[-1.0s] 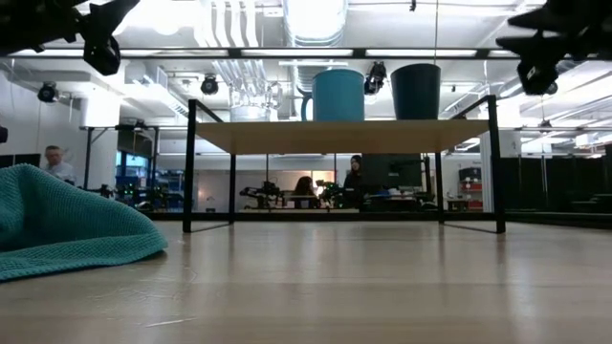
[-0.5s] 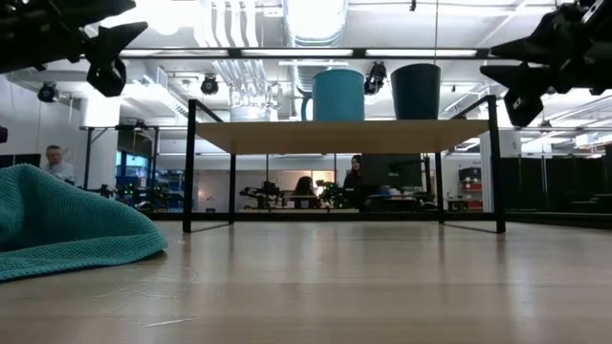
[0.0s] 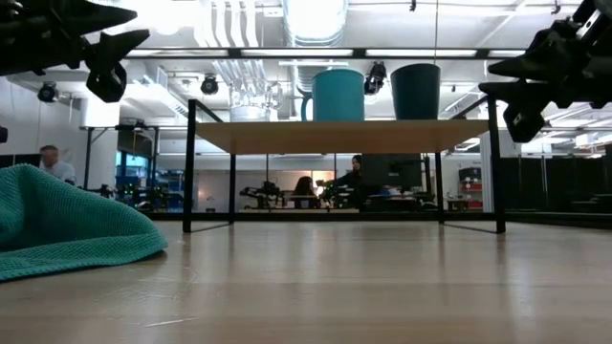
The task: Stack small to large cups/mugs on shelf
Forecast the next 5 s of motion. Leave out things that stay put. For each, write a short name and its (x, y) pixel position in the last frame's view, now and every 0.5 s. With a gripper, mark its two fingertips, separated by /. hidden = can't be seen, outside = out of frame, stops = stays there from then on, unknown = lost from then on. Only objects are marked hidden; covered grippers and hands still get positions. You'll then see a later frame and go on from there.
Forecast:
robot's left gripper: (148, 36)/(139, 22) (152, 75)/(144, 61) (154, 76)/(146, 63) (156, 97)/(150, 84) (158, 109)/(152, 97) stops

